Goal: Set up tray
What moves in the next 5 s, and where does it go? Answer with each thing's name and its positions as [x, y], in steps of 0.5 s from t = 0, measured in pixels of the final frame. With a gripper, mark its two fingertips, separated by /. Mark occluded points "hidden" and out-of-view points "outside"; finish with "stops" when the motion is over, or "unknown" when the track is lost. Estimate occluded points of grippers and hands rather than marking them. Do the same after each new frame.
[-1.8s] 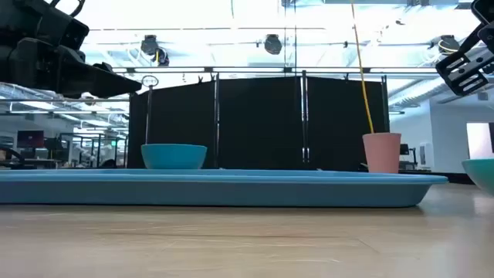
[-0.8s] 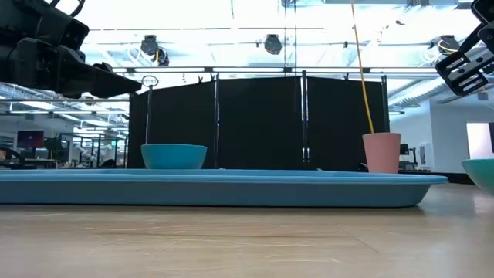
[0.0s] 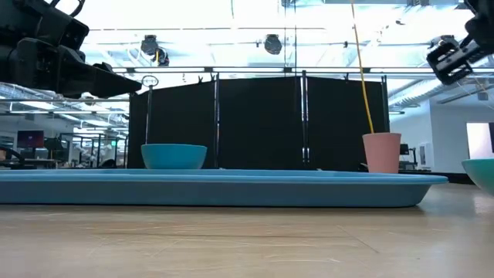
robot's left gripper: [142, 85]/[126, 81] [142, 85]/[126, 81] [142, 85]/[126, 81] [138, 26]/outside [138, 24]/outside [144, 65]/[136, 33] [144, 83]/[142, 53] [142, 66]/[137, 46] [131, 56]/[129, 52] [138, 64]/[136, 61] [138, 65]/[137, 61]
robot's right gripper: outside [434, 1]/[434, 1] [399, 19]/[399, 19] [385, 59]/[385, 59] [389, 88]/[389, 88] [399, 72]/[399, 72] [393, 56]/[393, 56] [490, 13]/[490, 13] outside outside outside

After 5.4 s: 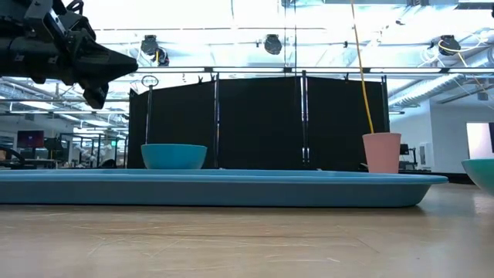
green plate: [488, 176] [482, 170] [477, 164] [476, 165] [482, 176] stops
robot's left gripper: [138, 66]/[137, 62] [138, 68]/[136, 65] [138, 68]/[136, 65] [138, 69]/[136, 66] [138, 71]/[136, 67] [137, 72]/[136, 69] [138, 73]/[136, 69] [138, 77]/[136, 74] [137, 79]/[136, 75] stops

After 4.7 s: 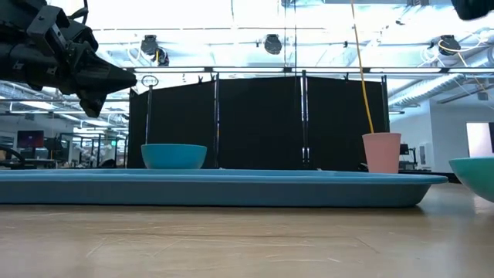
blue tray: [210, 188] [210, 188] [165, 185] stops
green plate: [483, 178] [480, 180] [455, 185] [452, 146] [448, 121] [411, 101] [318, 101] [247, 138] [205, 148] [181, 149] [171, 160]
robot's left gripper: [137, 81]/[136, 78] [137, 81]/[136, 78] [137, 82]/[136, 78] [137, 82]/[136, 79] [137, 83]/[136, 80] [137, 83]/[136, 80] [136, 82]/[135, 78] [130, 58]/[128, 53] [109, 20]/[104, 14] stops
robot's right gripper: outside outside outside outside outside [448, 79]/[448, 79] [314, 99]/[314, 99] [257, 133]/[257, 133] [231, 156]/[231, 156] [213, 160]/[213, 160] [212, 173]/[212, 173]

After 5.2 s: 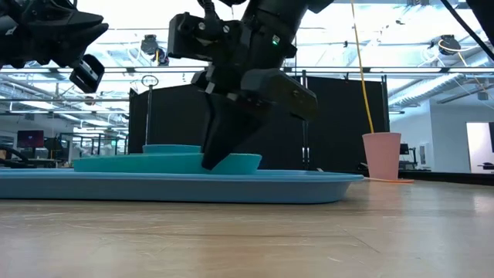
blue tray: [165, 185] [165, 185] [165, 185] [165, 185] [177, 187] [206, 191] [236, 197] [249, 202] [256, 206] stops
green plate: [168, 166] [168, 168] [168, 168] [168, 168] [176, 168] [196, 168] [226, 168] [265, 169] [297, 169] [303, 169] [303, 169]
robot's left gripper: [107, 26]/[102, 20] [107, 32]/[102, 27] [103, 32]/[99, 26] [101, 32]/[96, 26] [102, 33]/[97, 27] [102, 33]/[97, 28] [103, 35]/[98, 29] [104, 36]/[100, 30] [104, 36]/[100, 30] [105, 38]/[101, 32] [105, 39]/[101, 34]
robot's right gripper: [209, 172]/[207, 171] [213, 149]/[209, 145] [288, 162]/[283, 160] [318, 199]/[317, 199] [342, 203]/[342, 203] [416, 228]/[416, 228] outside outside outside outside [347, 101]/[340, 103]

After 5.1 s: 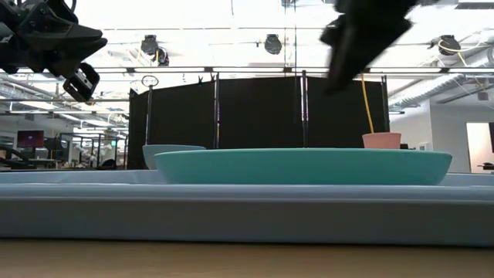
blue bowl: [174, 159] [174, 159] [174, 159] [174, 159] [174, 159] [174, 159] [174, 159] [174, 159] [167, 159] [174, 138] [194, 104]
robot's left gripper: [106, 41]/[102, 35] [106, 45]/[102, 40] [129, 39]/[126, 34] [151, 74]/[152, 72] [180, 110]/[182, 109] [172, 129]/[181, 127] [174, 140]/[185, 140] [171, 156]/[180, 159] [173, 157]/[175, 158] [174, 158]/[175, 158] [189, 120]/[189, 120]
robot's right gripper: [319, 99]/[313, 101] [241, 95]/[239, 94] [232, 86]/[231, 87] [279, 25]/[270, 33] outside/[332, 12] [354, 0]/[335, 13] outside/[334, 11] outside/[334, 11] [352, 1]/[334, 14] [352, 2]/[334, 15] outside/[332, 10]

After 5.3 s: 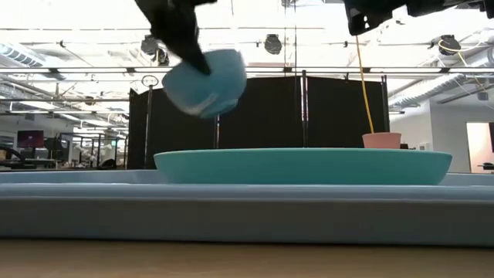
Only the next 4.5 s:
blue bowl: [206, 83] [238, 86] [266, 92] [271, 103] [278, 111] [281, 118] [292, 118] [299, 127] stops
robot's left gripper: [210, 67]/[210, 67] [237, 63]/[237, 63] [255, 78]/[254, 78] [263, 94]/[262, 94] [265, 102]/[264, 102] [266, 107]/[264, 105] [281, 97]/[279, 96] [278, 101]/[272, 96] [279, 62]/[275, 55] [241, 32]/[239, 29]

